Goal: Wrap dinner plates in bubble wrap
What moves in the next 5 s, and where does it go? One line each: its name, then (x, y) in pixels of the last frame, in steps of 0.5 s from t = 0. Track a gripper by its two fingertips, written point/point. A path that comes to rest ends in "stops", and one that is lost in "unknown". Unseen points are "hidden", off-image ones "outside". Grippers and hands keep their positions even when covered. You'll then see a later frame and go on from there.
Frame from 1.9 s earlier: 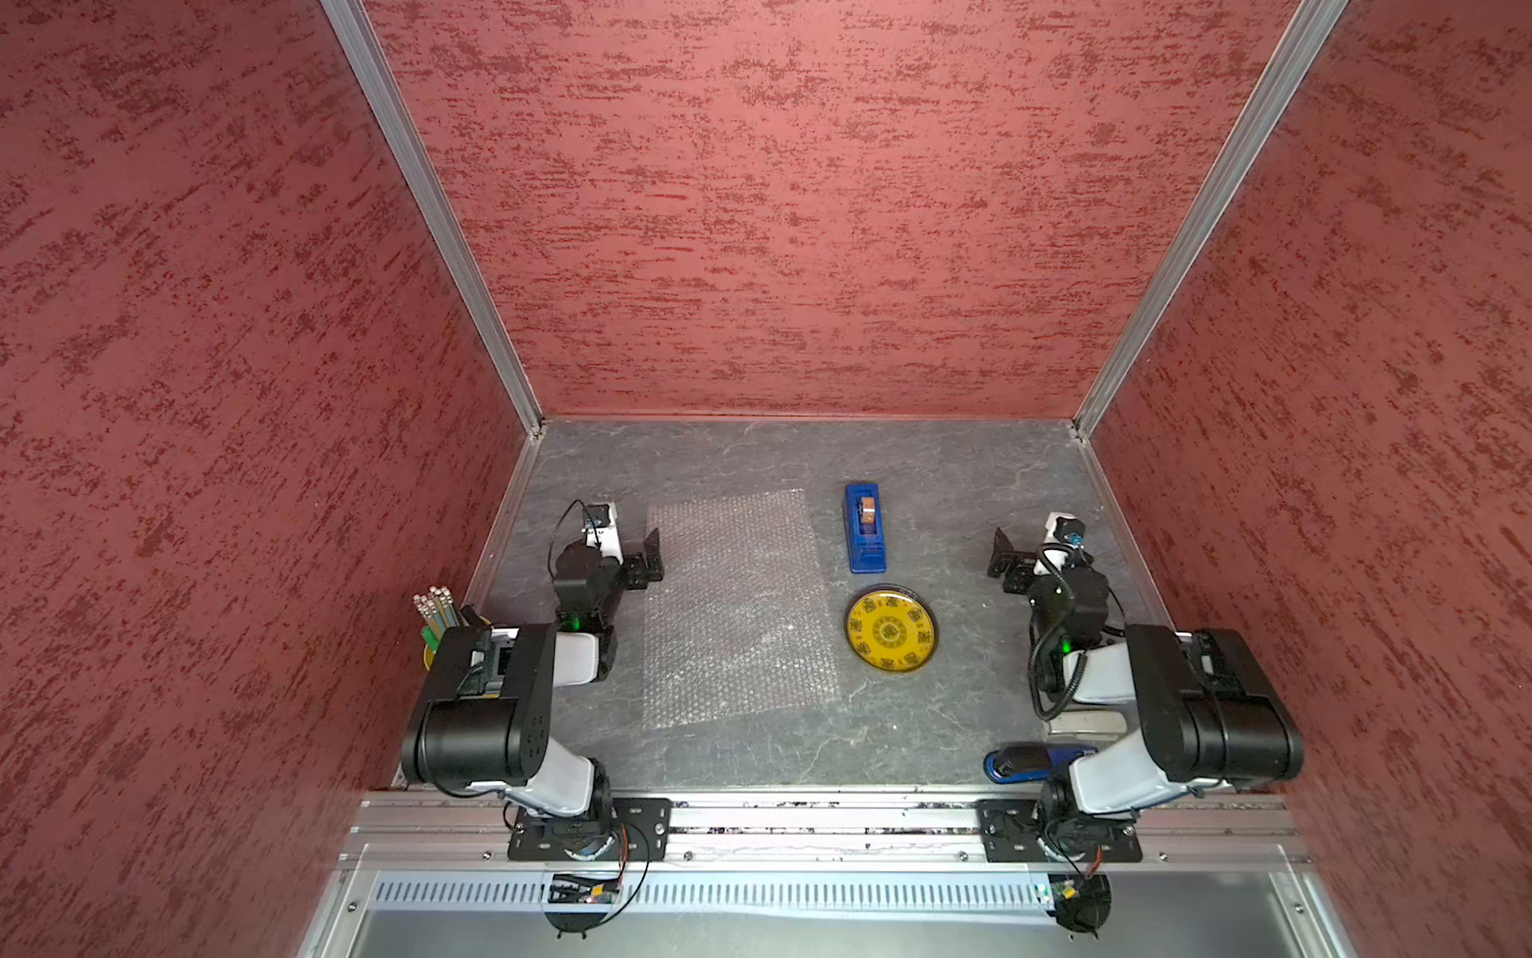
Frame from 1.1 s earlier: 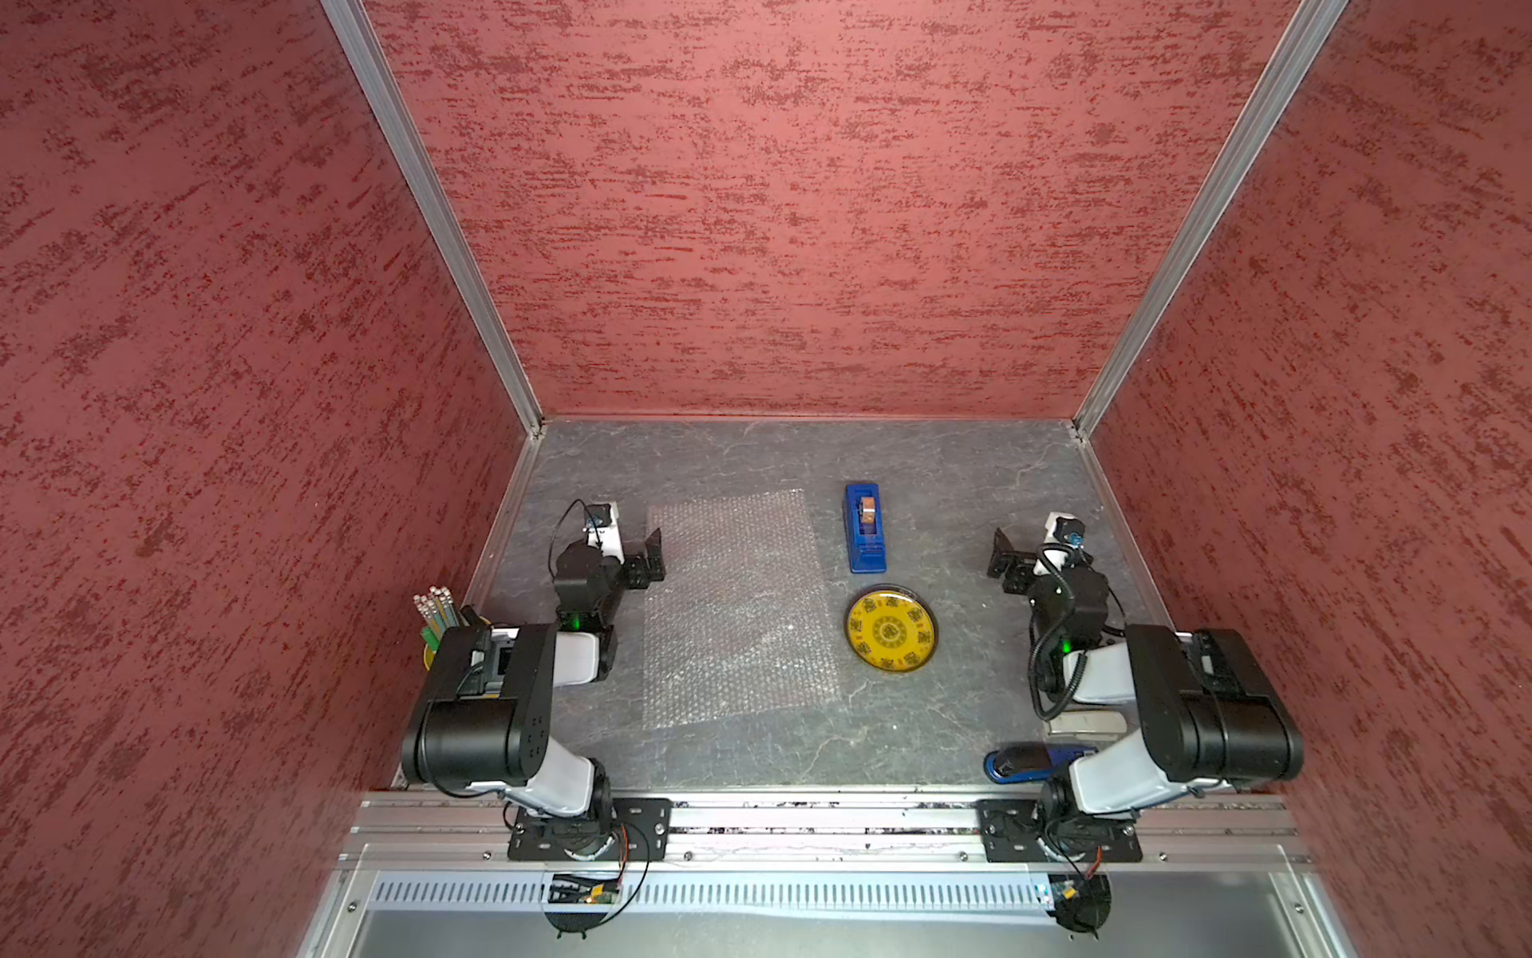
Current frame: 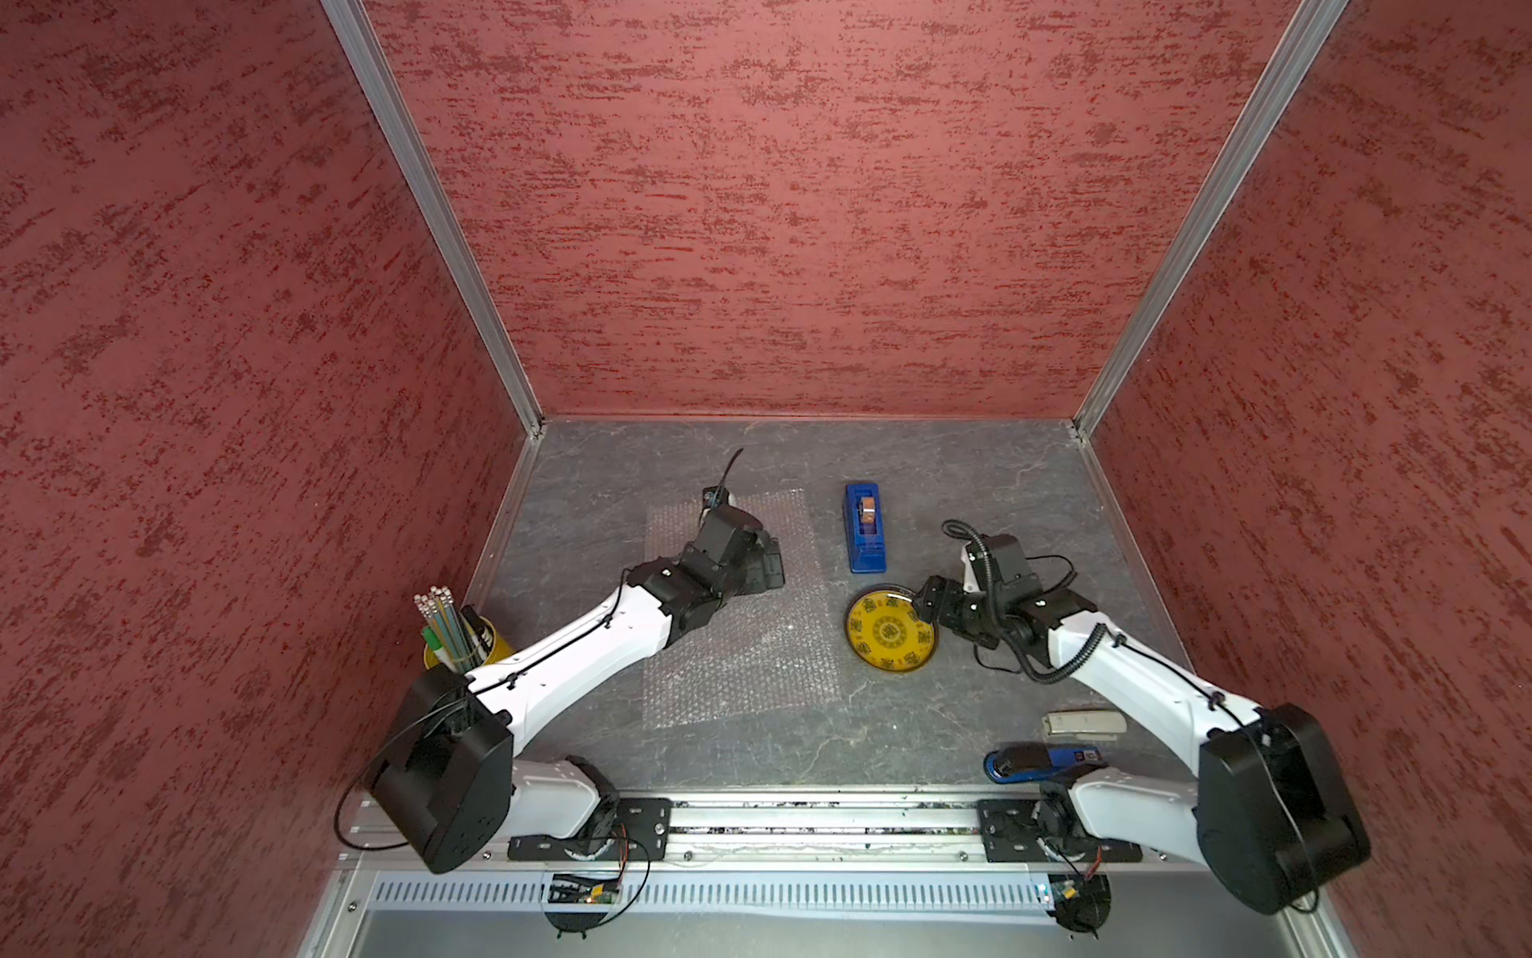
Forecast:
yellow patterned plate: (891, 630) (891, 630) (891, 630) (886, 625) (778, 587) (727, 609) (725, 599) (735, 603) stops
robot's left gripper: (718, 562)/(775, 553) (656, 589)/(706, 563) (649, 598)/(697, 567) (651, 599)/(697, 568) (653, 587)/(690, 561) (660, 590)/(692, 568) (667, 591)/(695, 572) (669, 597)/(697, 577) (677, 586)/(703, 567) stops
robot's right gripper: (915, 602)/(955, 619) (914, 630)/(940, 643) (919, 634)/(932, 641) (926, 630)/(928, 631) (829, 578)/(830, 578) (768, 597)/(769, 598) (769, 588)/(770, 588) (756, 579)/(799, 587) (835, 659)/(851, 661) (834, 672)/(849, 676) (843, 679)/(856, 682)

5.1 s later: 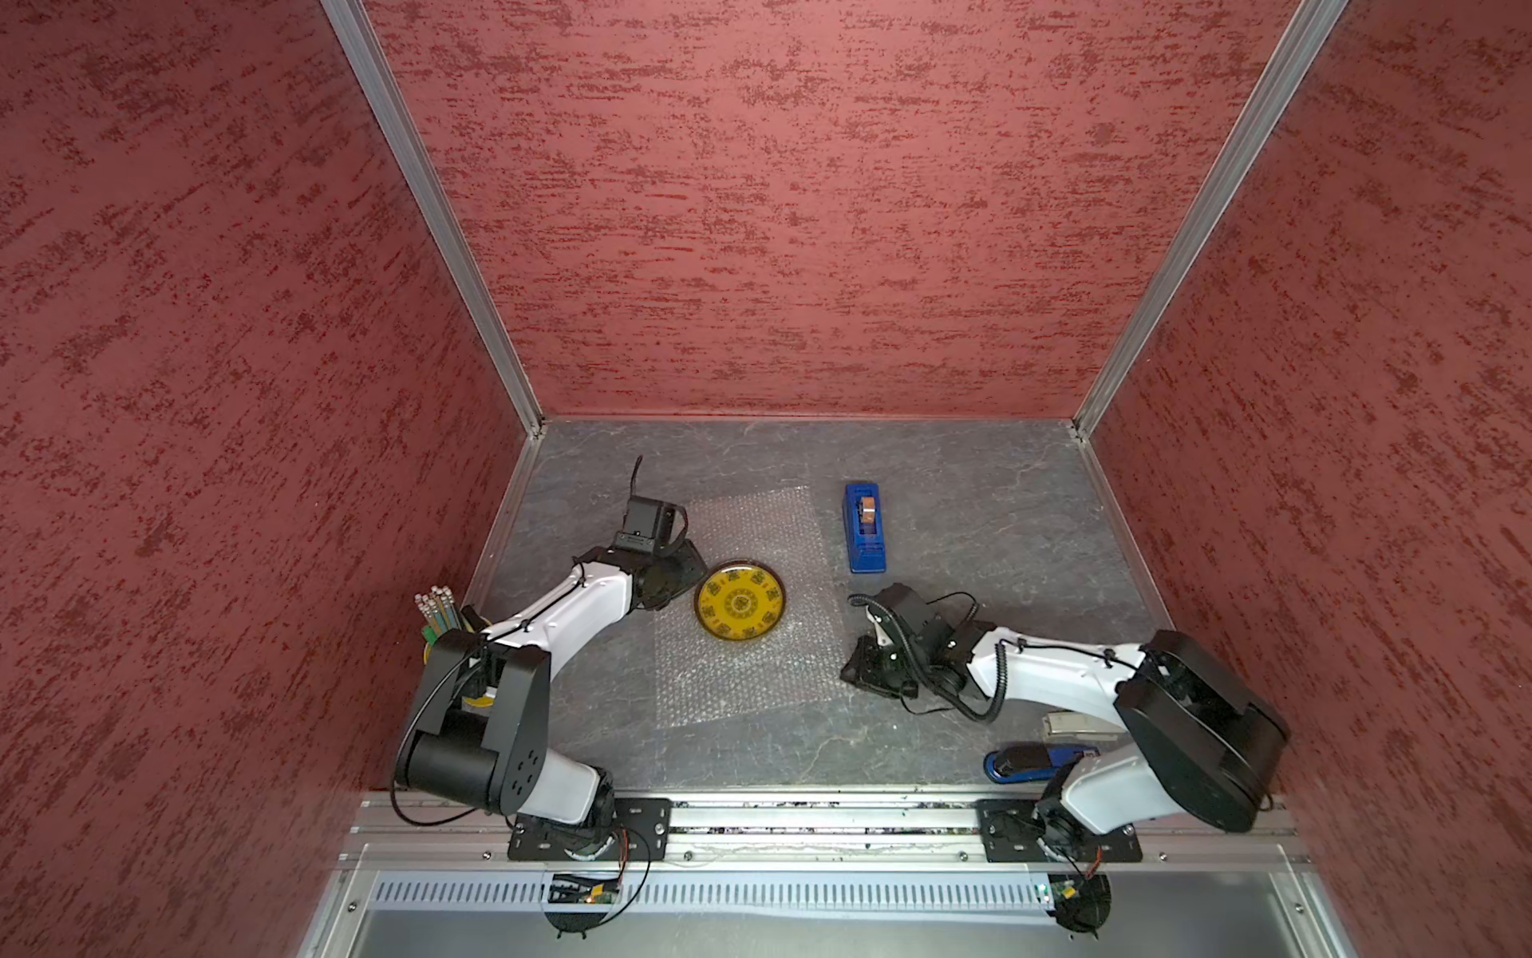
robot's left gripper: (678, 583)/(704, 565) (674, 585)/(699, 566) (671, 590)/(694, 572) (681, 592)/(701, 577) (714, 612)/(723, 604) (712, 608)/(718, 602) (710, 611)/(717, 606) (709, 610)/(716, 604) (671, 526)/(691, 507) (671, 519)/(689, 509) (684, 516)/(694, 510)
robot's right gripper: (841, 678)/(854, 681) (843, 670)/(843, 670) (757, 581)/(757, 581) (723, 584)/(723, 584) (710, 579)/(727, 580) (747, 580)/(748, 580) (759, 616)/(761, 616) (740, 600)/(742, 601) stops

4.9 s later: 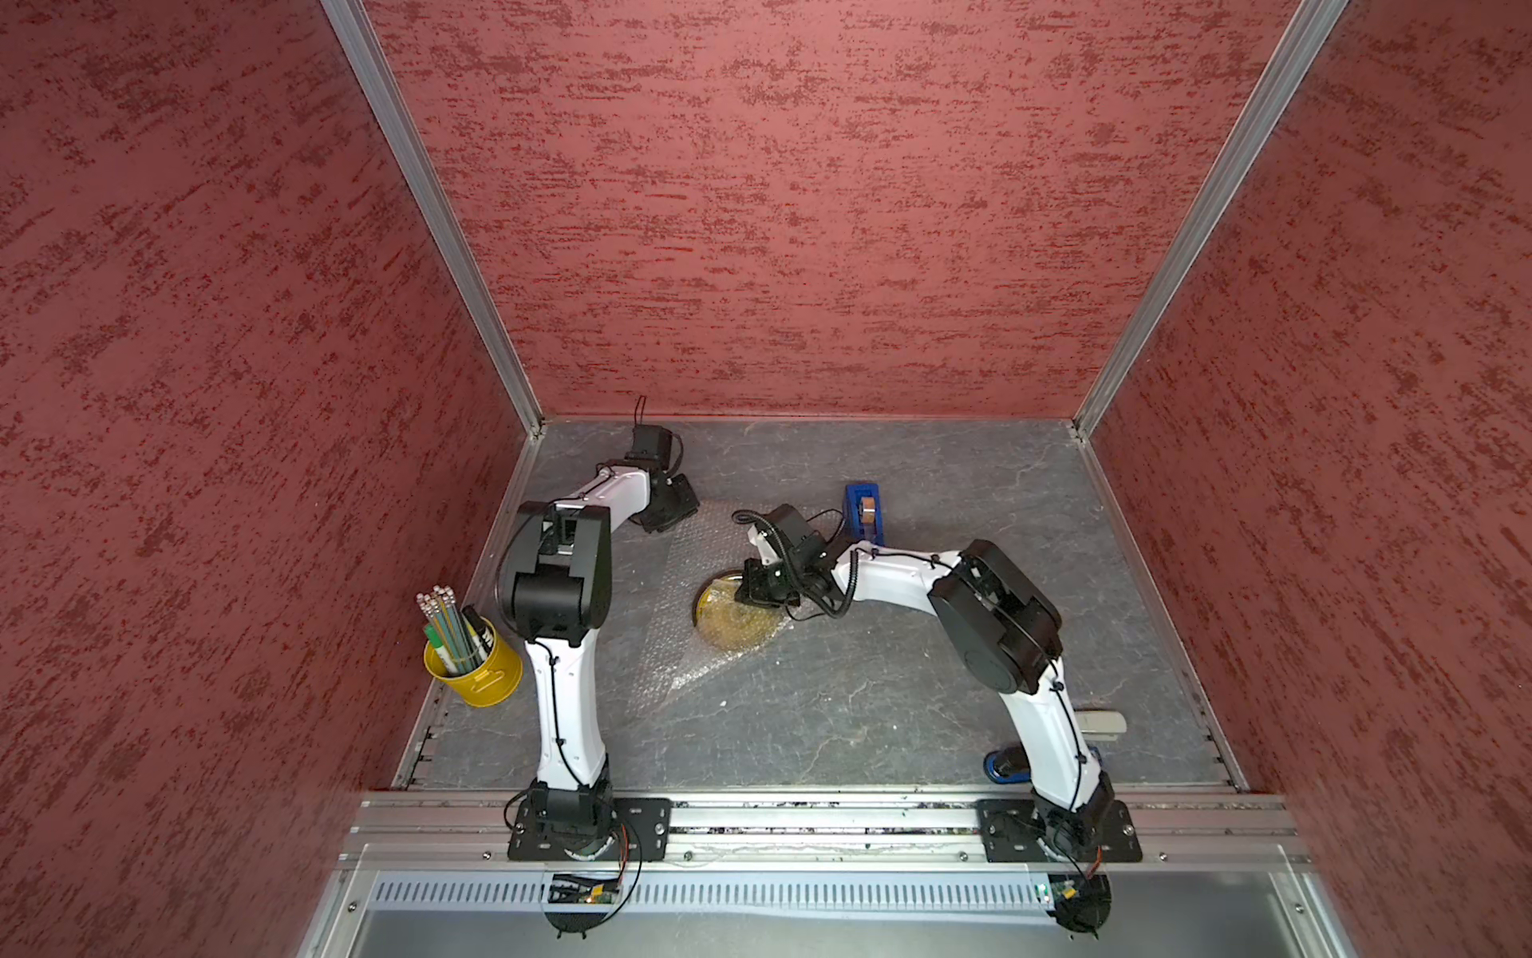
robot's left gripper: (677, 516)/(692, 508) (687, 517)/(687, 517) (689, 505)/(689, 505) (732, 566)/(732, 566) (724, 607)/(724, 606) (723, 604)/(723, 604) (748, 611)/(748, 611) (741, 625)/(741, 625) (743, 624)/(743, 624) (727, 617)/(751, 597) (718, 606)/(722, 602)
robot's right gripper: (739, 596)/(739, 596) (736, 597)/(737, 597) (732, 596)/(732, 596) (729, 595)/(729, 595) (729, 594)/(729, 594) (756, 600)/(757, 601) (760, 613)/(760, 613) (764, 599)/(766, 600) (738, 563)/(740, 563) (748, 592)/(749, 593) (748, 593)/(749, 593)

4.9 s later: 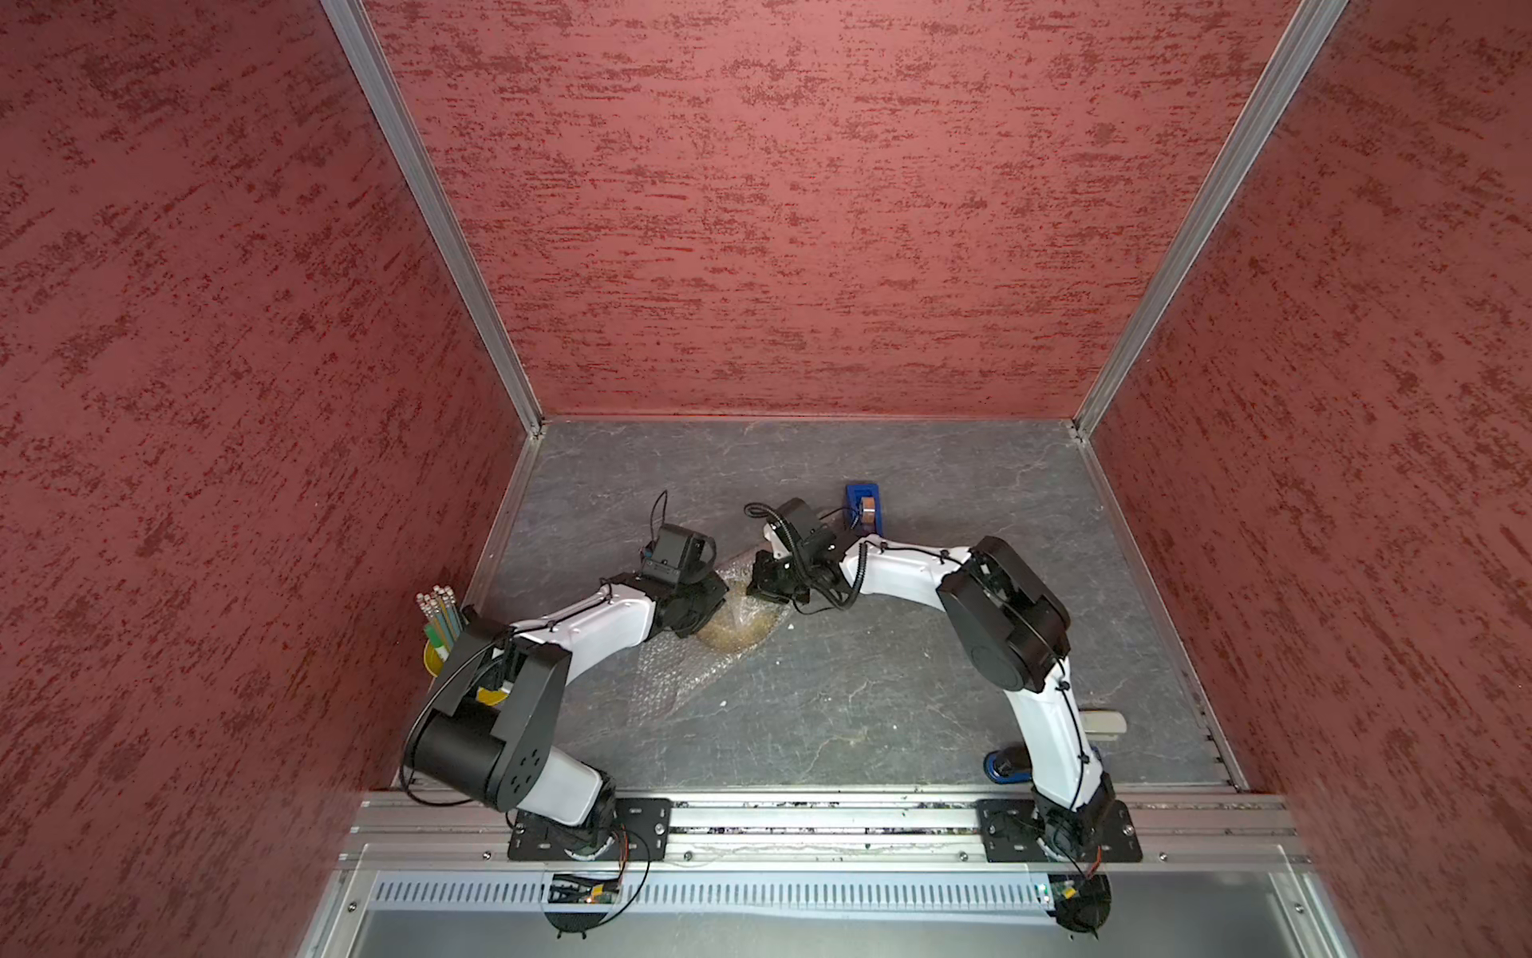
clear bubble wrap sheet: (730, 613) (728, 616) (726, 619) (724, 621) (722, 623) (720, 625) (720, 625) (718, 627) (710, 634) stops
robot's left gripper: (717, 601)/(722, 596) (722, 608)/(724, 605) (717, 612)/(719, 609) (705, 620)/(710, 614) (719, 626)/(722, 623) (721, 624)/(723, 622) (722, 623)/(723, 622) (723, 623)/(723, 622) (723, 622)/(724, 621) (717, 624)/(718, 624) (697, 632)/(697, 631)
robot's right gripper: (748, 592)/(749, 592) (745, 587)/(748, 588) (760, 617)/(775, 620) (749, 627)/(758, 628) (754, 616)/(763, 617) (786, 499)/(808, 504) (784, 509)/(803, 512) (789, 502)/(789, 502) (724, 572)/(724, 572) (730, 626)/(730, 626) (727, 620)/(727, 620)

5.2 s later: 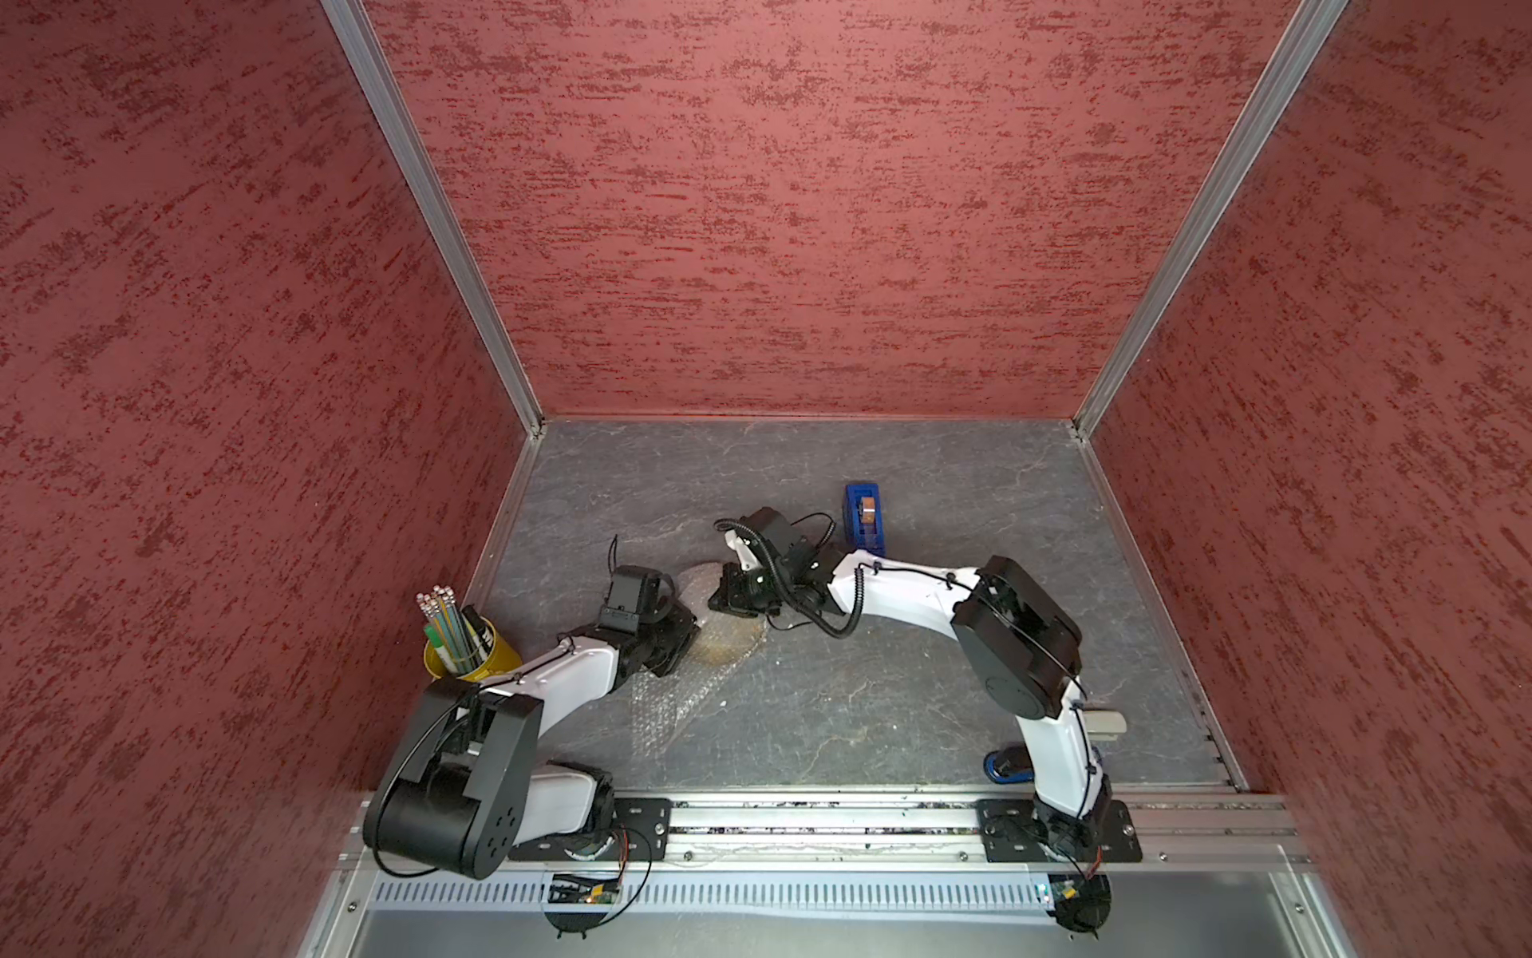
robot's left gripper: (698, 630)/(698, 630) (699, 630)/(699, 630) (711, 604)/(712, 603) (705, 621)/(705, 621) (705, 621)/(705, 621) (704, 622)/(707, 617) (711, 625)/(714, 620) (702, 624)/(702, 624) stops
robot's right gripper: (710, 606)/(710, 606) (710, 636)/(710, 636) (710, 636)/(710, 636) (708, 628)/(717, 630) (694, 591)/(701, 591) (717, 639)/(721, 639) (726, 651)/(728, 651) (725, 650)/(731, 650) (738, 657)/(754, 657) (743, 637)/(747, 638) (751, 580)/(761, 579)

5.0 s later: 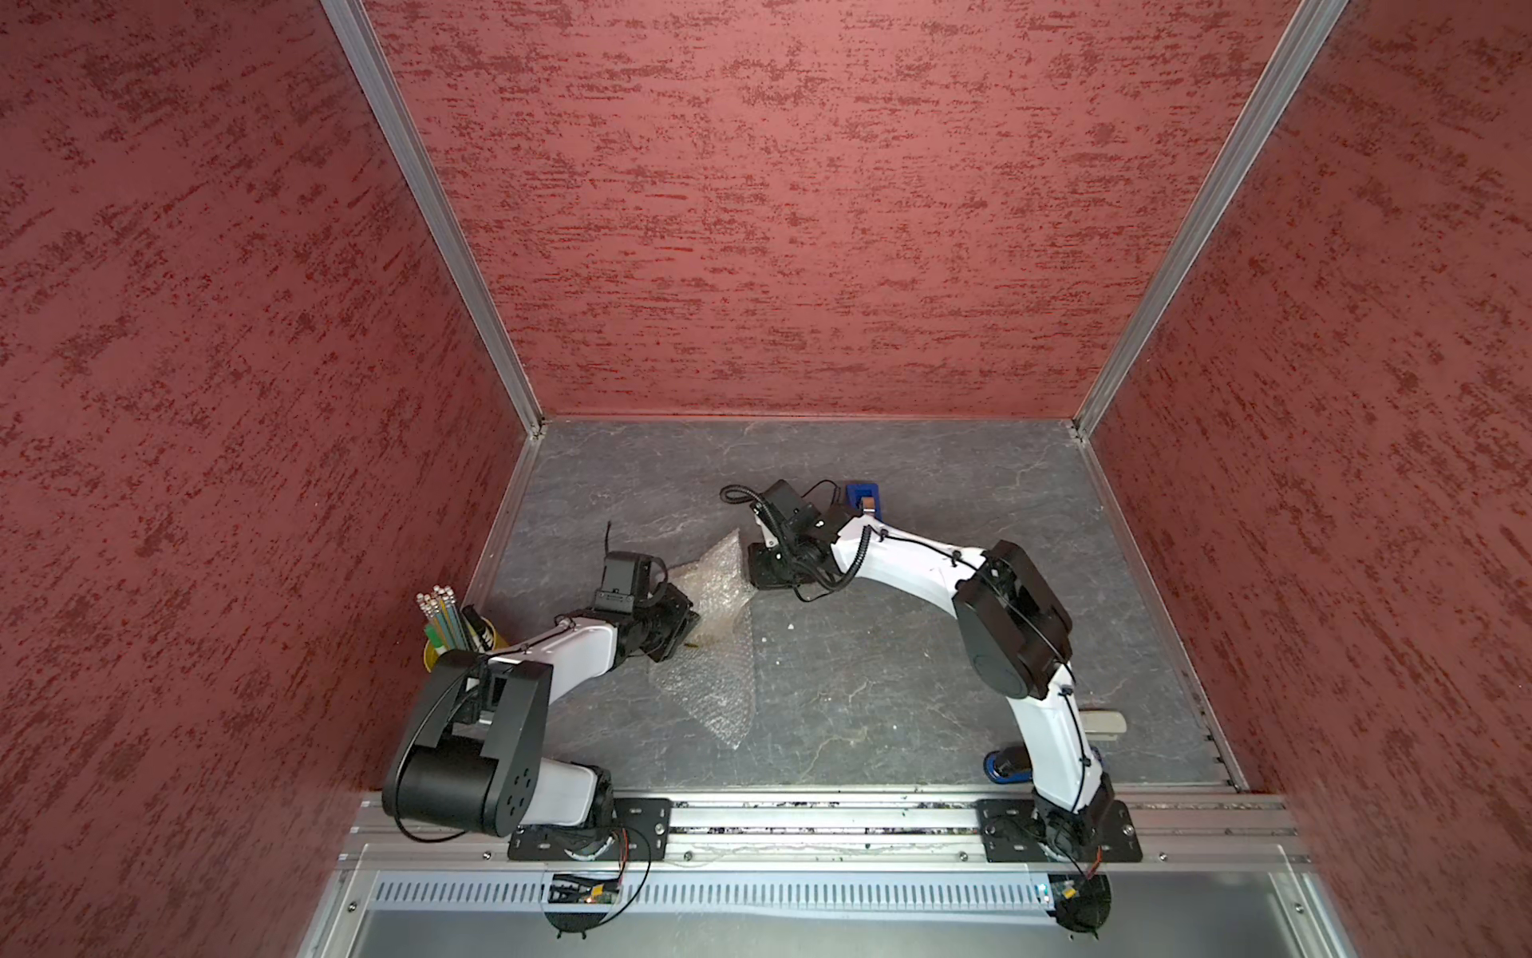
clear bubble wrap sheet: (709, 637) (711, 637) (707, 637) (711, 637) (713, 637) (713, 637) (713, 637) (710, 630) (709, 616) (704, 602) (697, 594)
robot's right gripper: (751, 580)/(761, 579) (713, 623)/(720, 622) (721, 639)/(727, 639) (719, 632)/(733, 630) (752, 726)/(777, 720) (748, 720)/(756, 718) (750, 717)/(771, 714) (755, 720)/(755, 720) (712, 597)/(712, 597) (688, 570)/(688, 570) (682, 579)/(682, 579)

